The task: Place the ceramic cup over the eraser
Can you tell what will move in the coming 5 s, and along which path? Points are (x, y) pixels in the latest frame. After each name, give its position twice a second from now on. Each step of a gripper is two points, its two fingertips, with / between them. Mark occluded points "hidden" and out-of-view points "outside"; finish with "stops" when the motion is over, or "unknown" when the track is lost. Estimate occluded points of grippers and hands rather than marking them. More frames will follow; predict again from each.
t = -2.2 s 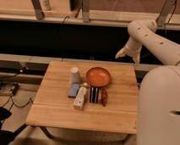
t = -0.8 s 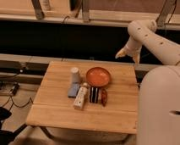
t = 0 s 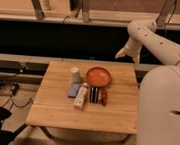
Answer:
robot's right gripper: (117, 60)/(135, 66) (99, 62)/(118, 64) (80, 65)/(98, 64) (80, 65)/(98, 64) (75, 64)/(93, 62) (66, 65)/(82, 62) (66, 68)/(82, 64) (67, 68)/(83, 65) (68, 72)/(83, 69) (65, 75)/(80, 72) (69, 75)/(79, 73)

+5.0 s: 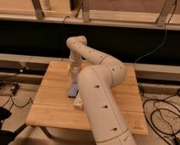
white ceramic cup: (76, 75) (75, 74) (78, 64) (85, 61) (94, 66) (97, 74) (96, 79) (95, 80) (96, 80) (96, 81) (95, 84)
robot's right gripper: (69, 75)/(79, 73) (74, 71)/(77, 70) (76, 62)/(79, 61) (83, 57)/(86, 56) (93, 62)/(97, 61) (96, 70)/(100, 70) (93, 75)/(97, 75) (93, 75)/(97, 75) (93, 75)/(98, 75) (95, 77)/(99, 76) (93, 79)/(97, 78)

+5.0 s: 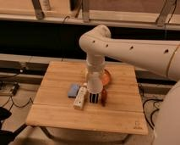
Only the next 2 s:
white ceramic cup: (95, 84) (95, 86) (94, 88) stops
robot's right gripper: (93, 79)/(97, 78) (94, 82)/(97, 82) (92, 83)/(97, 83) (91, 84)/(99, 83) (85, 84)/(105, 81)

